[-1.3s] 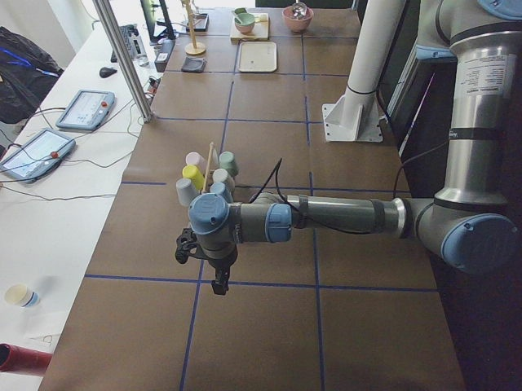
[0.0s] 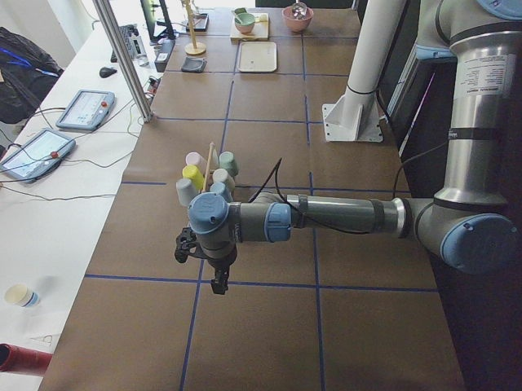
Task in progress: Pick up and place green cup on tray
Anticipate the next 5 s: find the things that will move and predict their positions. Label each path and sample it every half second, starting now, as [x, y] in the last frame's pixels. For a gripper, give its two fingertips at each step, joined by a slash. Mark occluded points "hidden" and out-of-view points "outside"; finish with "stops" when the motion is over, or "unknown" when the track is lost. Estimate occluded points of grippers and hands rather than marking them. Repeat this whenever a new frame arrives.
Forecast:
robot's left gripper: [225, 288]/[232, 258] [224, 287]/[231, 258] [224, 286]/[231, 256] [224, 281]/[232, 252] [224, 280]/[232, 251] [224, 278]/[231, 249] [223, 278]/[231, 249] [223, 277]/[231, 249] stops
robot's right gripper: [257, 5]/outside [256, 4]/outside [253, 3]/outside [253, 11]/[255, 6] [258, 24]/[261, 19] [263, 36]/[265, 30] [266, 42]/[268, 35] [267, 45]/[268, 39] stops

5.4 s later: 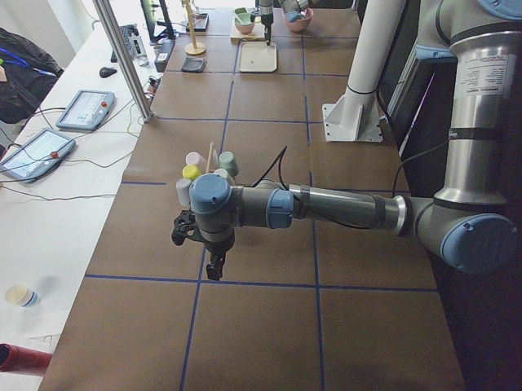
cream rectangular tray: [258, 57] [255, 56] [250, 55] [243, 52] [237, 49] [235, 63] [234, 80] [242, 99] [252, 111] [255, 114] [256, 116]
robot's right gripper: [269, 46]/[269, 43] [269, 45]/[269, 44] [265, 41]/[265, 41] [261, 36]/[261, 35] [252, 36]/[252, 36] [248, 53]/[248, 52] [257, 77]/[257, 77] [268, 91]/[268, 91] [272, 94]/[272, 94] [274, 95]/[274, 95] [272, 92]/[274, 90]

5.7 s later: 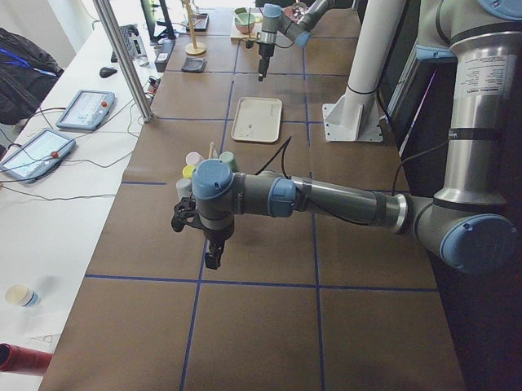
robot's left gripper: [217, 254]/[227, 227] [218, 214]/[231, 191] [220, 176]/[237, 159] [213, 154]/[233, 145] [214, 147]/[236, 148] [221, 135]/[244, 147] [227, 128]/[247, 144] [228, 128]/[245, 144] [233, 134]/[247, 149] [233, 142]/[246, 155] [234, 147]/[247, 159]
robot's right gripper: [259, 79]/[262, 74] [254, 61]/[256, 54] [253, 43]/[253, 36] [254, 30]/[253, 23] [255, 24]/[254, 17] stops

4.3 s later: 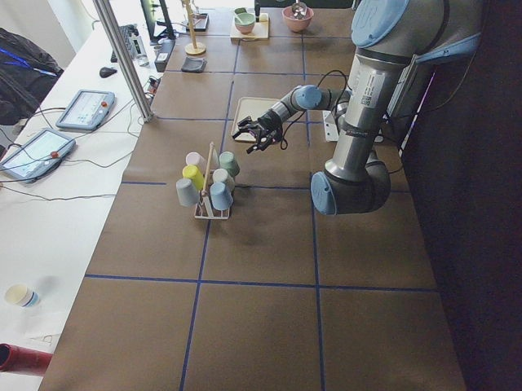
robot's left gripper: [233, 139]/[246, 153] [234, 146]/[246, 159] [235, 149]/[247, 161] [232, 153]/[244, 165] [226, 157]/[238, 170] [223, 160]/[235, 173] [221, 162]/[233, 174] [221, 164]/[233, 177] [220, 164]/[231, 176] [217, 164]/[228, 175] [216, 165]/[224, 174]

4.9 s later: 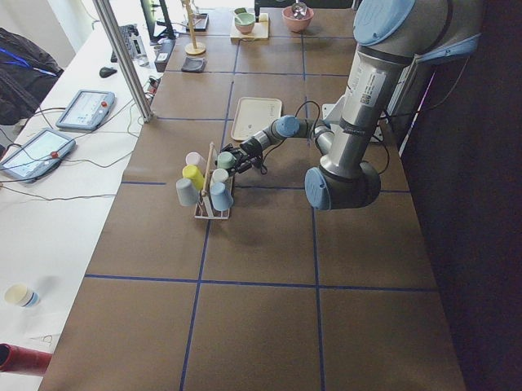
green cup: [227, 163] [226, 159] [226, 154] [225, 148] [224, 135] [224, 110] [234, 110] [244, 110] [248, 107] [250, 104] [251, 101]
robot's left gripper: [216, 165]/[225, 174] [215, 161]/[224, 170] [216, 157]/[224, 166] [215, 150]/[224, 159] [213, 137]/[222, 146] [213, 111]/[221, 123] [222, 112]/[233, 125] [232, 114]/[244, 122] [238, 109]/[249, 112] [241, 108]/[250, 106] [243, 108]/[251, 103]

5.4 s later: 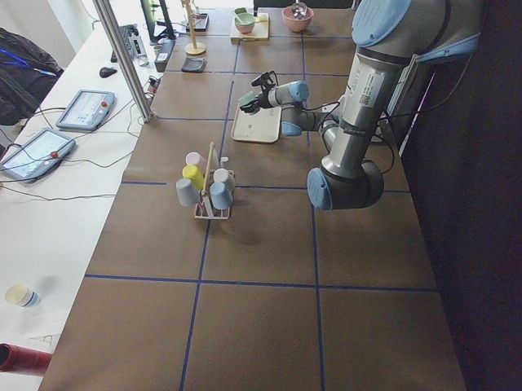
robot's left gripper: [242, 109]/[250, 102] [241, 113]/[249, 107] [243, 110]/[251, 103] [242, 108]/[250, 101] [243, 108]/[250, 100] [243, 108]/[250, 101] [243, 109]/[251, 102] [243, 112]/[252, 104] [243, 109]/[254, 100] [245, 92]/[257, 83] [238, 79]/[251, 72]

